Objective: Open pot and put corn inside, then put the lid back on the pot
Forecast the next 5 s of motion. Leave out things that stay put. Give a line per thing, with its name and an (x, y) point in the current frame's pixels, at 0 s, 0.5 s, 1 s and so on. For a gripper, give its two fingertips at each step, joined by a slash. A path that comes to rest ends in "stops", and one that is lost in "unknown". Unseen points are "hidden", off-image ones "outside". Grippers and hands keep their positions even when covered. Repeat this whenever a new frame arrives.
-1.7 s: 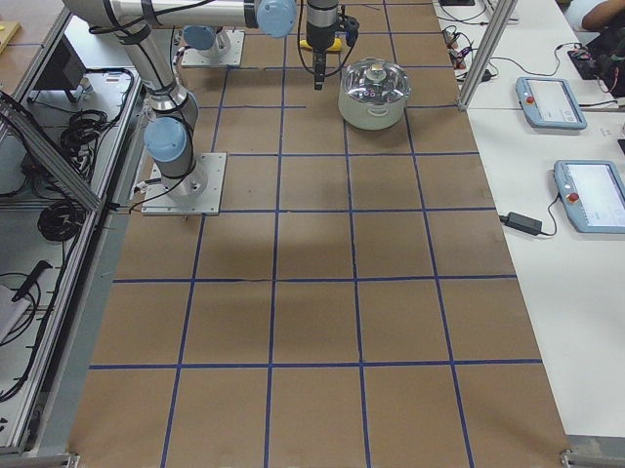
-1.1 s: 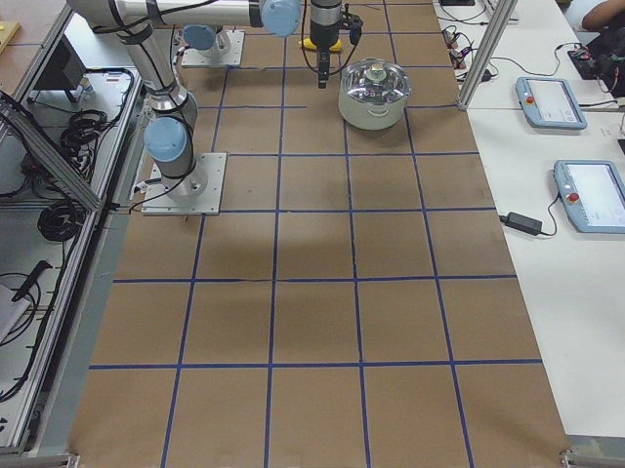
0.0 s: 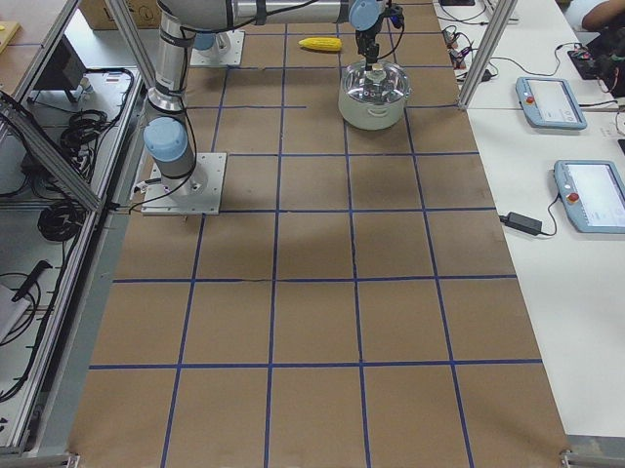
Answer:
robot's right gripper: (361, 55)/(367, 71) (366, 57)/(376, 72) (372, 60)/(375, 76) (377, 61)/(380, 76) (377, 62)/(380, 77) (374, 64)/(378, 77) (374, 66)/(380, 80) (376, 67)/(381, 80) (376, 70)/(381, 80) (376, 69)/(380, 77) (379, 56)/(383, 64)

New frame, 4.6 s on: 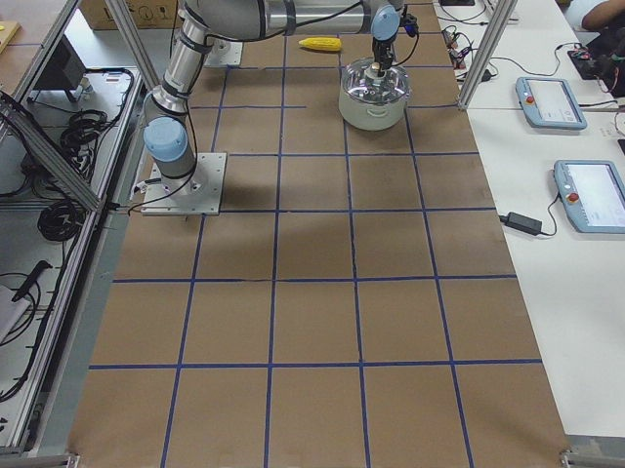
glass pot lid: (375, 80) (380, 68) (388, 80) (396, 97) (404, 113) stops
yellow corn cob: (320, 44) (320, 44) (320, 44) (320, 44) (320, 44) hidden hidden hidden hidden (376, 65) (375, 81)
robot's left gripper: outside outside outside (329, 16)/(326, 28) (330, 34)/(327, 46) (329, 43)/(327, 49) (336, 35)/(335, 38) (360, 24)/(360, 28) (383, 44)/(383, 48) (388, 66)/(388, 70) (391, 68)/(390, 78)
robot's right gripper: (376, 68)/(380, 76) (380, 54)/(385, 63) (398, 70)/(404, 81) (404, 86)/(409, 97) (406, 96)/(411, 108) stops

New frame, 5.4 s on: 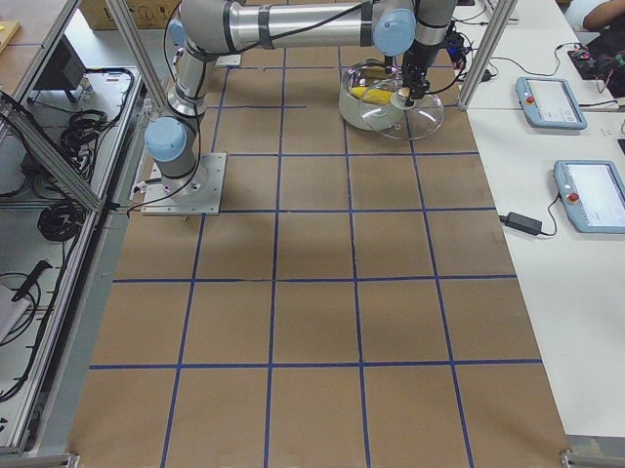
glass pot lid: (401, 110) (389, 98) (376, 86) (369, 79) (370, 78) (370, 77) (371, 77) stops
robot's left gripper: (391, 57)/(390, 71) (375, 16)/(376, 29) outside outside stops
robot's right gripper: (404, 94)/(409, 106) (397, 80)/(402, 90) (382, 69)/(385, 78) (365, 67)/(368, 76) (365, 66)/(367, 75) (368, 66)/(371, 74) (371, 66)/(374, 74) (372, 67)/(375, 76) stops

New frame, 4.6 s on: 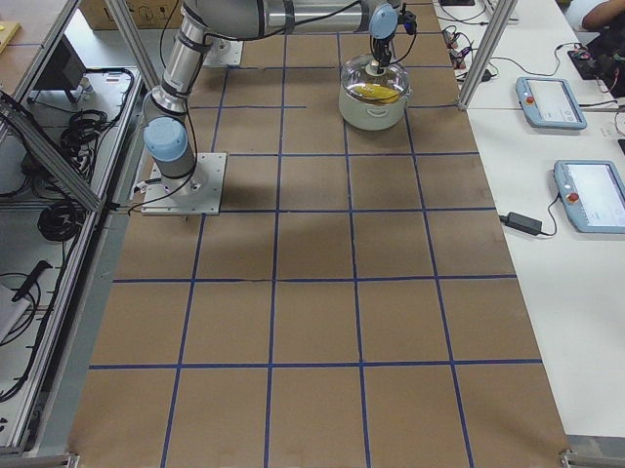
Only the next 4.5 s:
robot's right gripper: (377, 65)/(380, 73) (377, 67)/(380, 76) (377, 68)/(380, 76) (377, 68)/(380, 77) (377, 69)/(380, 77) (377, 64)/(381, 77) (380, 63)/(385, 79) (388, 58)/(395, 76) (367, 56)/(373, 75) (334, 53)/(339, 73)

